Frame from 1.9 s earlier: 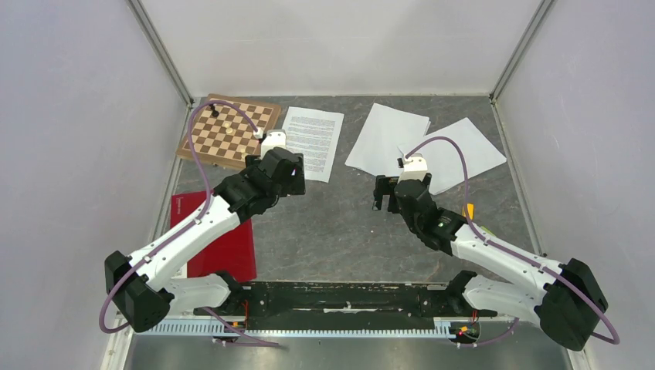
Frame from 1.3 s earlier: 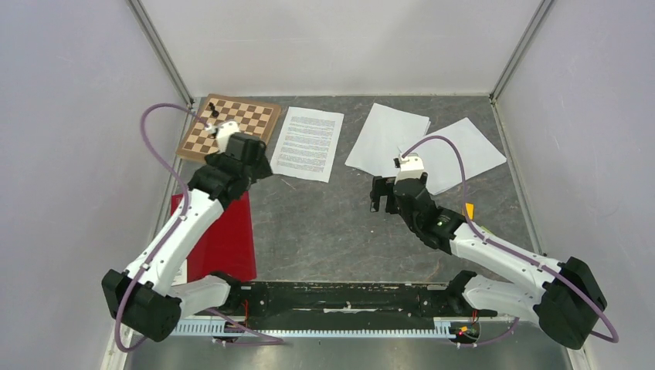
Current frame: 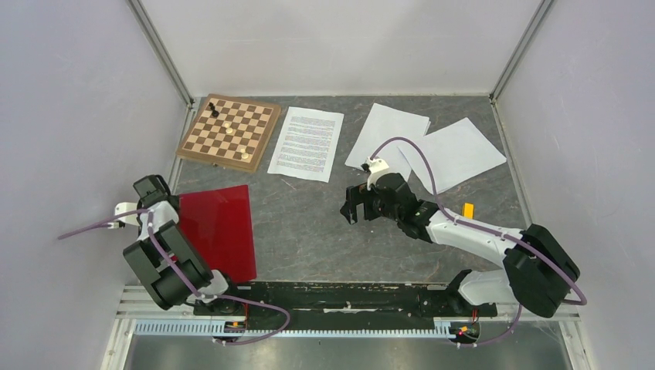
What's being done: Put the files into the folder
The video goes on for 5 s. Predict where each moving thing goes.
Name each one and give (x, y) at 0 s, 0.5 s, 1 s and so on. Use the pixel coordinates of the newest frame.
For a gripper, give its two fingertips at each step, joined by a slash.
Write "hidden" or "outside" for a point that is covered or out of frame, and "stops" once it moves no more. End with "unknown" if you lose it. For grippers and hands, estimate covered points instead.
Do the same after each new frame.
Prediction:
red folder: (212, 236) (212, 236) (212, 236) (212, 236) (217, 235) (239, 238) (265, 241) (292, 244) (329, 237) (342, 235) (344, 235)
robot's left gripper: (170, 236)/(170, 211) (167, 237)/(167, 212) (167, 238)/(167, 214) (166, 248)/(167, 223) (168, 250)/(168, 230) (194, 234)/(198, 218) (220, 230)/(226, 216) (253, 224)/(261, 214) (277, 222)/(284, 216) (290, 212)/(299, 207) (303, 227)/(303, 227)
robot's right gripper: (341, 210)/(365, 200) (340, 213)/(363, 203) (340, 215)/(363, 205) (339, 219)/(361, 208) (340, 223)/(362, 211) (340, 223)/(361, 212) (341, 229)/(362, 219) (326, 244)/(347, 234) (340, 212)/(364, 208) (353, 209)/(378, 206) (363, 224)/(388, 221)

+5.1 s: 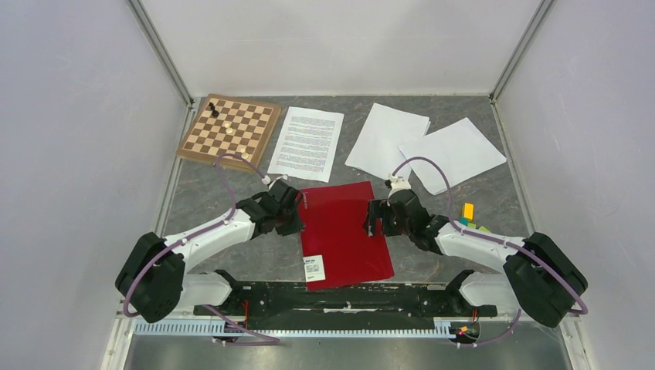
robot's right gripper: (364, 225)/(388, 222) (362, 228)/(387, 224) (361, 229)/(386, 225) (359, 228)/(384, 223) (362, 228)/(388, 223) (363, 228)/(388, 223) (363, 228)/(388, 223) (363, 228)/(388, 223) (363, 228)/(388, 223) (360, 230)/(385, 224) (353, 224)/(372, 221)

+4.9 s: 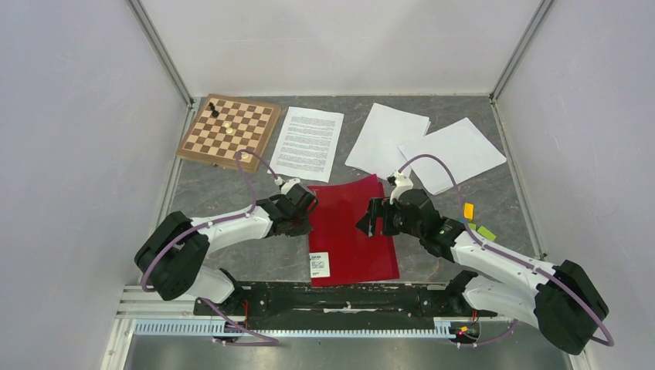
robot's left gripper: (307, 229)/(307, 229) (308, 228)/(308, 228) (300, 199)/(314, 196) (313, 146)/(334, 141) (317, 157)/(339, 154) (324, 163)/(339, 163) (328, 159)/(328, 159) (334, 152)/(334, 152) (310, 165)/(310, 165) (287, 185)/(296, 181) (277, 174)/(290, 170)
robot's right gripper: (356, 225)/(377, 221) (349, 221)/(360, 219) (338, 207)/(354, 203) (326, 207)/(338, 202) (321, 208)/(333, 203) (319, 207)/(332, 201) (321, 207)/(337, 199) (358, 187)/(382, 183) (348, 224)/(374, 217) (337, 235)/(362, 223) (332, 230)/(358, 219)

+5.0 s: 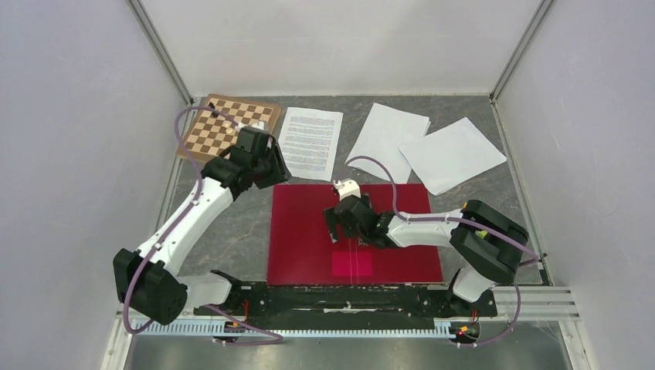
robot's left gripper: (279, 179)/(290, 175) (292, 212)/(299, 209) (299, 223)/(306, 220) (295, 229)/(301, 226) (289, 233)/(292, 231) (287, 237)/(287, 237) stops
robot's right gripper: (331, 230)/(357, 218) (324, 226)/(351, 216) (350, 240)/(371, 233) (351, 242)/(360, 238) (350, 242)/(356, 239) (349, 244)/(353, 242) (351, 244)/(353, 243) (352, 244)/(353, 244) (358, 242)/(359, 242) (355, 238)/(361, 236) (350, 238)/(355, 235)

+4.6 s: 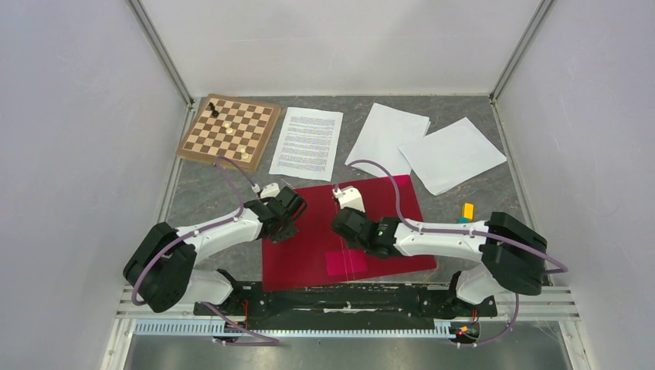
robot's left gripper: (288, 234)/(288, 234) (288, 234)/(288, 234) (293, 238)/(298, 237) (306, 247)/(306, 247) (305, 246)/(305, 246) (304, 246)/(304, 246) (305, 245)/(305, 245) (306, 244)/(306, 244) (306, 243)/(306, 243) (311, 225)/(312, 225) (325, 194)/(335, 194)
robot's right gripper: (348, 234)/(354, 231) (351, 238)/(354, 236) (351, 238)/(353, 237) (352, 238)/(353, 238) (353, 236)/(354, 236) (353, 236)/(354, 235) (354, 235)/(355, 234) (356, 234)/(357, 234) (355, 230)/(358, 229) (361, 202)/(374, 199) (370, 202)/(389, 200)

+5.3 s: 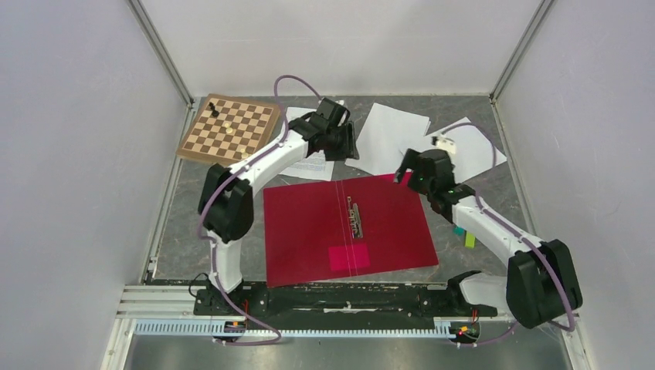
robot's left gripper: (346, 159)/(358, 158) (376, 143)/(387, 141) (407, 138)/(416, 135) (408, 148)/(415, 144) (408, 148)/(414, 145) (408, 148)/(414, 145) (408, 148)/(413, 145) (408, 148)/(413, 145) (408, 148)/(413, 145) (403, 139)/(410, 137) (374, 153)/(382, 151)
robot's right gripper: (396, 173)/(423, 182) (427, 180)/(443, 198) (426, 184)/(437, 201) (427, 182)/(436, 196) (432, 183)/(439, 196) (433, 183)/(439, 193) (434, 186)/(438, 193) (434, 186)/(436, 189) (435, 186)/(435, 186) (438, 177)/(438, 177) (424, 193)/(425, 193)

